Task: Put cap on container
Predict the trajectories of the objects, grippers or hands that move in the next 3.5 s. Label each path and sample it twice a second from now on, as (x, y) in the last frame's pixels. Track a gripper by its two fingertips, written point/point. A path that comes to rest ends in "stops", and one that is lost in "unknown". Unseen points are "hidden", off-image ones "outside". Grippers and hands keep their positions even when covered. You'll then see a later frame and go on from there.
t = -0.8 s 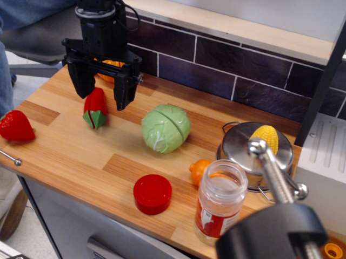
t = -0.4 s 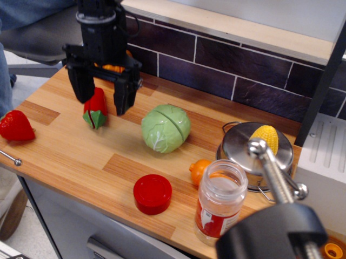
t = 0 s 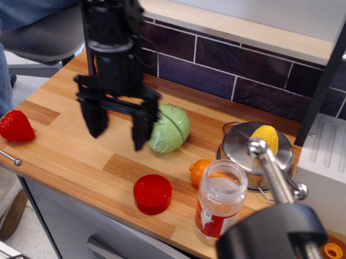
red cap: (152, 194) (152, 194) (152, 194) (150, 193) (148, 192) (145, 178) (181, 146) (222, 142)
black robot gripper: (97, 136)/(138, 149) (116, 159)/(159, 173) (136, 182)/(180, 197) (133, 183)/(176, 198) (130, 183)/(172, 198) (126, 171)/(168, 186) (158, 142)/(209, 153) (195, 140)/(251, 146)

